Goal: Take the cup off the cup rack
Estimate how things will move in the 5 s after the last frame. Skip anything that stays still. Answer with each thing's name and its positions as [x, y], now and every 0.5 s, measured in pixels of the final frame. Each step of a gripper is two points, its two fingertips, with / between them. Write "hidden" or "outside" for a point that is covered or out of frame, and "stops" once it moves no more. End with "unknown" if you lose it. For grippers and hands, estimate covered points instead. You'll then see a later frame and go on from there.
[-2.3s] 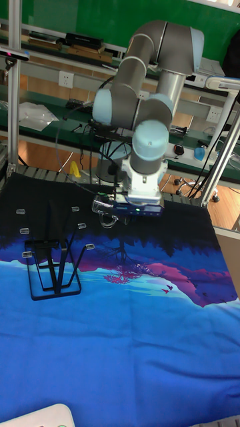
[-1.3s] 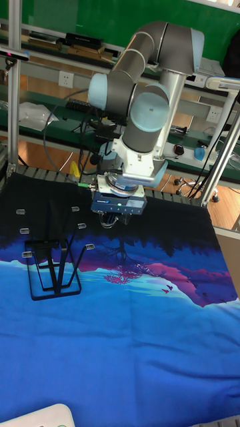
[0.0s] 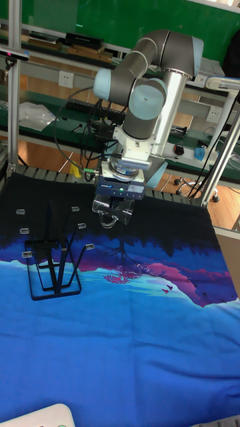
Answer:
robot gripper: [111, 209]/[114, 209] [105, 212]/[108, 213] [96, 211]/[99, 212] [89, 202]/[91, 204] [87, 195]/[89, 197] [88, 189]/[90, 191] [99, 187]/[100, 190] [109, 186]/[110, 188] [120, 191]/[123, 194] [133, 201]/[136, 205] [129, 202]/[133, 208]

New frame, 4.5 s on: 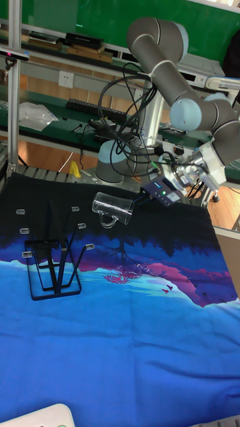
clear glass mug: [113, 209] [113, 209] [113, 209] [112, 209] [111, 207] [109, 205] [107, 204] [104, 202] [100, 200] [96, 197] [94, 196]
robot gripper: [133, 201]/[136, 205] [129, 202]/[133, 208] [124, 203]/[130, 210] [120, 202]/[127, 210] [117, 198]/[122, 203] [115, 194]/[118, 197] [111, 191]/[113, 193] [104, 189]/[107, 191] [96, 185]/[98, 186] [87, 180]/[90, 182] [84, 179]/[88, 181]

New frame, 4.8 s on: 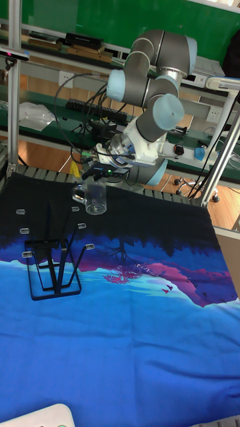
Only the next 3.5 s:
robot gripper: [82, 178]/[84, 179] [88, 181]/[94, 183] [94, 184]/[104, 186] [100, 185]/[113, 187] [110, 185]/[123, 186] [136, 210]/[144, 210] [163, 234]/[166, 235] [161, 235]/[164, 236]

